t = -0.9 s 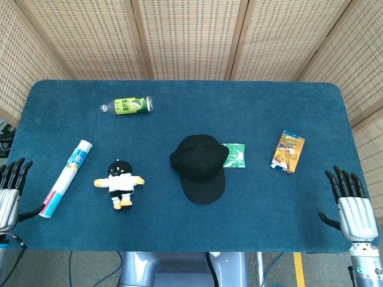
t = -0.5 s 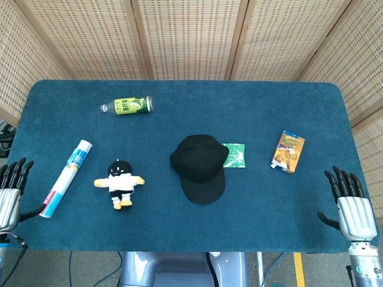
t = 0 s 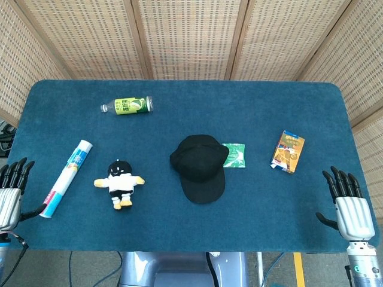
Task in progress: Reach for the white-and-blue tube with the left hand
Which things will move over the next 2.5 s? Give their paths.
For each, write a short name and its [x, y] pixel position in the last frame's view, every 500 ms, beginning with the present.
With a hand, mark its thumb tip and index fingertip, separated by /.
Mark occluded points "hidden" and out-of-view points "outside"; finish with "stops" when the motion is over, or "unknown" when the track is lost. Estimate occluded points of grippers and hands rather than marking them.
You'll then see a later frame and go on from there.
left robot hand: [46, 204]/[34, 161] [51, 202]/[44, 167] [69, 191]/[69, 169] [90, 188]/[91, 172] [99, 191]/[99, 177] [98, 185]/[99, 178]

